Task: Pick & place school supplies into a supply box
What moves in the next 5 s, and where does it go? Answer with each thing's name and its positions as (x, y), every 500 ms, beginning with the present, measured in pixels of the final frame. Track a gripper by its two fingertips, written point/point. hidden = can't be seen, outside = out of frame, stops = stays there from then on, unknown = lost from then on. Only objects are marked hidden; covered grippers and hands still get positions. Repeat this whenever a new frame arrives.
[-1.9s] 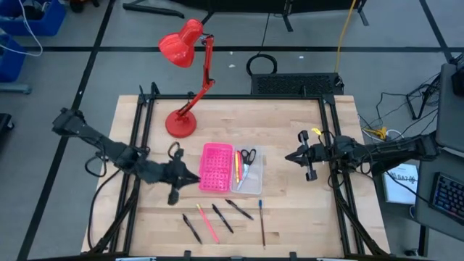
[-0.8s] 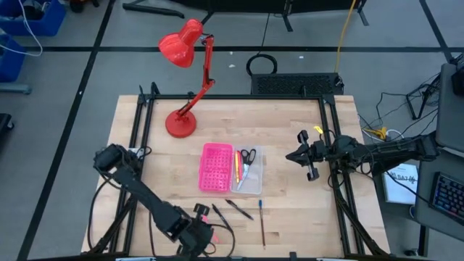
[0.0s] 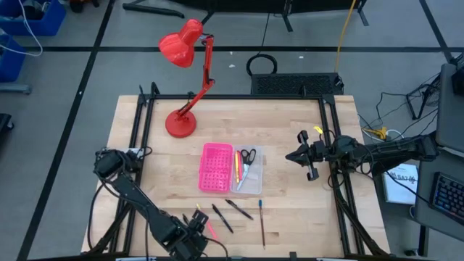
black pen: (192, 229) (192, 229) (192, 229) (188, 221) (188, 220) (196, 205) (216, 178) (236, 162) hidden (247, 172) (247, 172)
robot's left gripper: (203, 232)/(197, 241) (200, 231)/(193, 239) (199, 234)/(195, 239) (195, 234)/(193, 235) (196, 226)/(194, 227) (195, 216)/(194, 217) (218, 183)/(217, 184) (246, 169)/(245, 169) (249, 164)/(249, 164) (226, 165)/(226, 165) (205, 169)/(205, 169)

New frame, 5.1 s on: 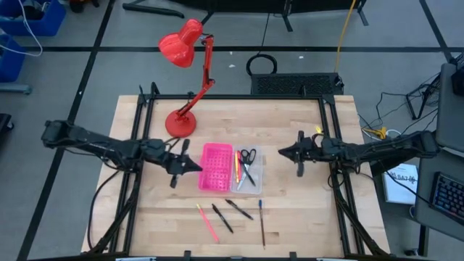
robot's right gripper: (278, 150)/(278, 150) (267, 155)/(267, 155) (246, 168)/(246, 168) (244, 174)/(248, 169) (247, 177)/(252, 172) (249, 178)/(254, 174) (250, 177)/(251, 176) (249, 176)/(250, 175) (241, 172)/(242, 172) (240, 173)/(244, 172) (241, 164)/(245, 162)

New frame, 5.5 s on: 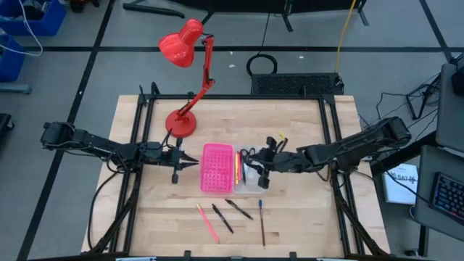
robot's left gripper: (199, 161)/(199, 163) (199, 157)/(199, 159) (199, 151)/(200, 153) (199, 155)/(199, 157) (199, 176)/(199, 178) (191, 206)/(189, 208) (202, 208)/(197, 213) (209, 209)/(204, 215) (204, 206)/(198, 211) (203, 204)/(197, 209) (203, 209)/(197, 214)
robot's right gripper: (246, 162)/(247, 156) (260, 149)/(261, 149) (267, 154)/(267, 154) (284, 148)/(284, 148) stops

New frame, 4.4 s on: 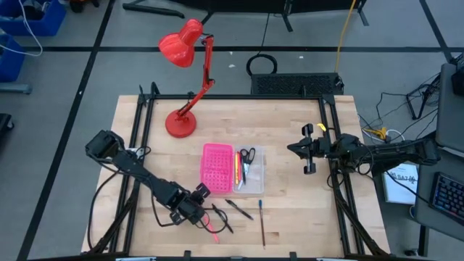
pink pencil: (208, 223) (208, 223) (207, 225) (204, 223) (210, 210) (230, 179) (239, 166) stops
robot's left gripper: (202, 204)/(197, 209) (204, 209)/(198, 214) (202, 210)/(197, 213) (199, 212)/(198, 212) (201, 198)/(200, 198) (232, 166)/(232, 166) (241, 151)/(241, 151) (241, 156)/(240, 156) (242, 155)/(241, 155) (218, 146)/(218, 146) (200, 154)/(200, 154)

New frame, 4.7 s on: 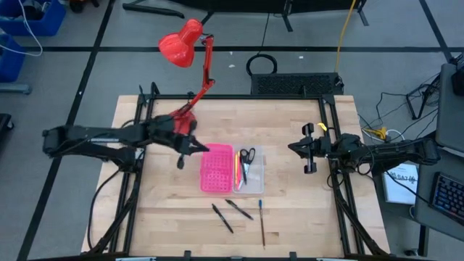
brown pencil with blue cap: (262, 224) (262, 224) (262, 224) (262, 224) (262, 224) (262, 224) (262, 224) (262, 224) (267, 223) (274, 220) (275, 219)
robot's left gripper: (210, 149)/(210, 149) (194, 152)/(194, 152) (187, 161)/(186, 161) (187, 152)/(187, 153) stops
robot's right gripper: (288, 146)/(288, 146) (286, 136)/(286, 136) (284, 140)/(284, 140) (278, 140)/(278, 140) (257, 173)/(257, 173) (261, 212)/(261, 212) (259, 202)/(263, 200) (257, 206)/(266, 203) (263, 206)/(268, 204) (268, 206)/(270, 204) (262, 209)/(263, 207)

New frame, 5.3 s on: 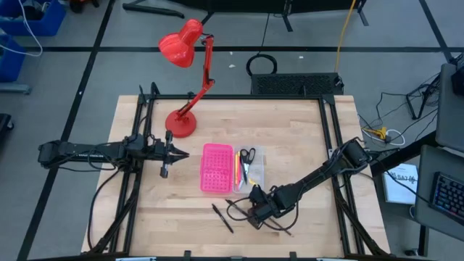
brown pencil with blue cap: (274, 220) (274, 220) (273, 223) (259, 214) (243, 171) (246, 169) (249, 169) stops
robot's left gripper: (189, 154)/(189, 156) (189, 155)/(189, 156) (189, 154)/(189, 156) (189, 154)/(189, 156) (189, 154)/(189, 155) (190, 150)/(190, 152) (190, 149)/(190, 151) (190, 149)/(190, 151) (190, 150)/(190, 151) (190, 150)/(190, 152) (187, 143)/(187, 145)
robot's right gripper: (257, 214)/(260, 210) (257, 213)/(260, 210) (257, 212)/(257, 212) (246, 197)/(246, 196) (234, 153)/(234, 153) (239, 150)/(239, 150) (242, 154)/(242, 154) (242, 154)/(245, 153) (232, 152)/(236, 150) (245, 158)/(247, 153) (254, 176)/(254, 175)

